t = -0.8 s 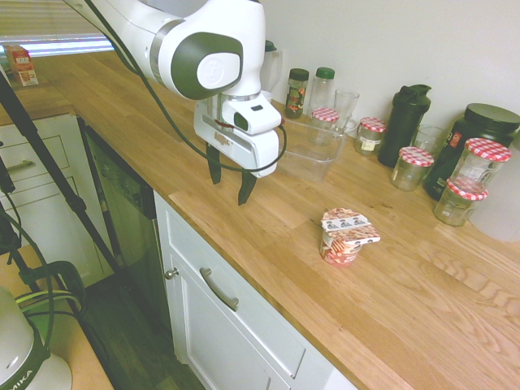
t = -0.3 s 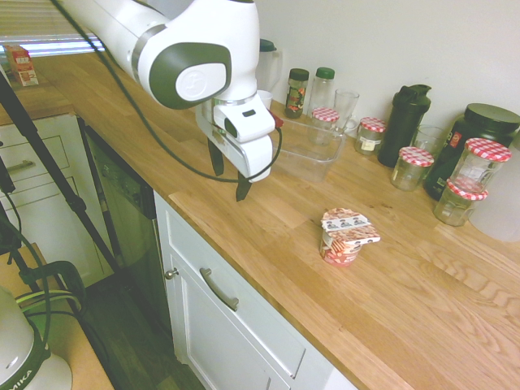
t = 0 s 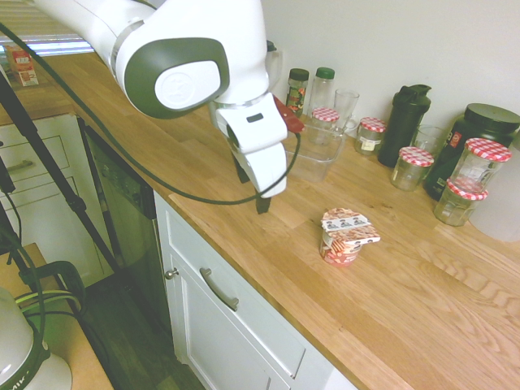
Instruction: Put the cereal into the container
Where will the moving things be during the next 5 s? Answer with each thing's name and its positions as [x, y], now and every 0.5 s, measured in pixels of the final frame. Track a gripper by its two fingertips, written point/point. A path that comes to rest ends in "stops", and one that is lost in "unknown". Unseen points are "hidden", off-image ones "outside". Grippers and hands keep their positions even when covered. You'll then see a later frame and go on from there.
cereal cup with peeled lid: [344, 236] [344, 236] [348, 237] [350, 237] [348, 234] [340, 214] [318, 166] [303, 126] [294, 125] [289, 136] [287, 143]
gripper: [263, 209]/[246, 180] [301, 259]/[287, 226] [339, 256]/[324, 223] [368, 258]/[351, 227] [365, 252]/[349, 222] [364, 245]/[349, 217] [346, 195]/[331, 171] [315, 130]/[301, 115] [310, 129]/[296, 120] [306, 145]/[292, 136] [304, 151]/[290, 141]

